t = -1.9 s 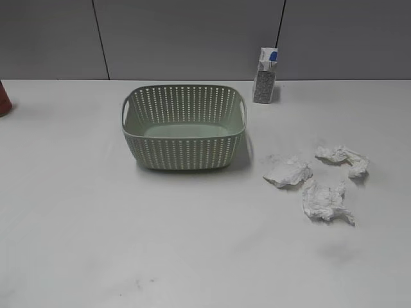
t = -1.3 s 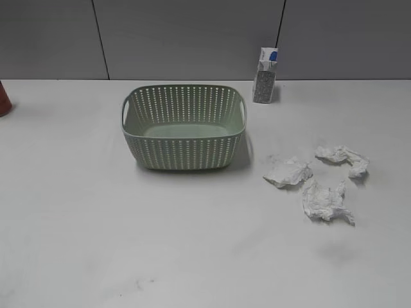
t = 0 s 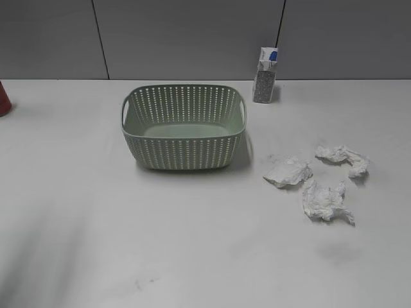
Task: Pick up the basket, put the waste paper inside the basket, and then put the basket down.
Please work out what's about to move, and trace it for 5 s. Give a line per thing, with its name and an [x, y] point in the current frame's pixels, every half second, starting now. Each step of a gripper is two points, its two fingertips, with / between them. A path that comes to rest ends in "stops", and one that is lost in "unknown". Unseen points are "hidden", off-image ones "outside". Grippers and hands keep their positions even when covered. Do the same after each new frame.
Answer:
green perforated basket: [184, 127] [184, 127] [184, 127] [184, 127] [182, 127] [173, 130] [170, 158] [171, 178] [169, 179] [167, 179] [165, 175]
twisted white waste paper: [344, 159] [344, 159] [344, 159] [344, 159] [344, 159] [344, 159] [344, 159] [343, 159] [342, 158] [340, 155] [303, 81]
robot's left gripper: outside [92, 79]/[118, 81] [119, 115]/[143, 114] [122, 121]/[136, 120] [125, 128]/[138, 127] [121, 124]/[121, 124] [125, 140]/[126, 140] [115, 171]/[116, 171] [113, 169]/[113, 169] [109, 171]/[109, 171] [106, 165]/[107, 165]
robot's right gripper: outside outside outside outside outside outside outside [357, 140]/[392, 137] [333, 162]/[363, 156] [344, 162]/[348, 161] [321, 88]/[322, 88]

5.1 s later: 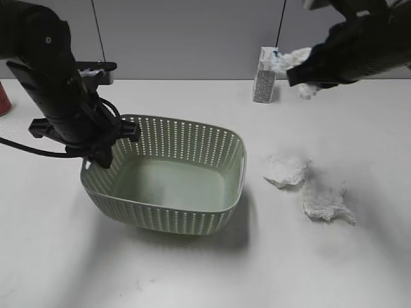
green perforated basket: [164, 174] [167, 170] [170, 165] stops
twisted white waste paper: [297, 69] [249, 120] [202, 171] [191, 183] stops
folded white waste paper: [288, 172] [288, 172] [288, 172] [288, 171] [286, 160] [279, 127] [215, 101] [170, 166] stops
crumpled white waste paper: [327, 203] [327, 203] [327, 203] [327, 203] [327, 203] [327, 203] [327, 203] [326, 203] [324, 202] [320, 193] [310, 147]
robot's left gripper: [107, 164]/[108, 164] [113, 157]/[113, 157] stops
robot's right gripper: [302, 77]/[303, 77] [209, 115]/[227, 110] [252, 114]/[287, 106] [283, 172]/[310, 164] [285, 174]/[298, 169] [297, 135]/[298, 135] [213, 121]/[218, 118] [210, 137]/[244, 120] [317, 179]/[351, 172] [313, 205]/[338, 199] [321, 176]/[322, 176]

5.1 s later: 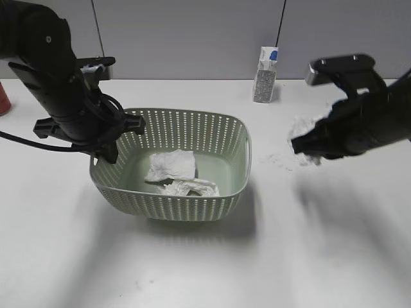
green perforated basket: [171, 164] [171, 164] [172, 161] [173, 153] [176, 141] [178, 128] stops
twisted white waste paper: [190, 186] [190, 186] [191, 188] [190, 178] [187, 160] [185, 142] [185, 139] stops
folded white waste paper: [171, 166] [171, 165] [167, 170] [166, 163] [166, 150] [167, 136] stops
crumpled white waste paper: [308, 139] [209, 95] [210, 147] [209, 159] [206, 145] [204, 131] stops
robot's left gripper: [114, 159]/[114, 159] [114, 158]/[114, 158] [114, 158]/[114, 158] [120, 148]/[121, 148] [129, 125]/[131, 125] [106, 128]/[141, 125] [57, 88]/[98, 89] outside/[7, 95] outside outside outside
robot's right gripper: [309, 154]/[310, 154] [207, 114]/[216, 110] [203, 117]/[237, 102] [356, 108]/[391, 103] outside outside outside outside stops

